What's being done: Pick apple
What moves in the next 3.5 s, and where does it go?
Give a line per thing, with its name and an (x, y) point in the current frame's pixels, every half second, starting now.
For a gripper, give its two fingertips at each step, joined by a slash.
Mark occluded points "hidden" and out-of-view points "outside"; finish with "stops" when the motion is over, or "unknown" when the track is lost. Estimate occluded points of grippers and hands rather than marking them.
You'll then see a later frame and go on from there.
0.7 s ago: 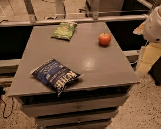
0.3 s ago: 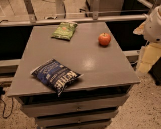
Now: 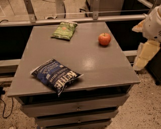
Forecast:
red apple: (105, 39) (105, 39) (105, 39) (105, 39) (105, 39) (105, 39) (106, 37) (107, 37)
robot gripper: (136, 69)/(133, 29) (122, 60)/(122, 28) (113, 55)/(117, 27) (107, 51)/(114, 26) (100, 47)/(110, 26) (99, 43)/(107, 30) (102, 41)/(107, 31) (103, 41)/(108, 31)

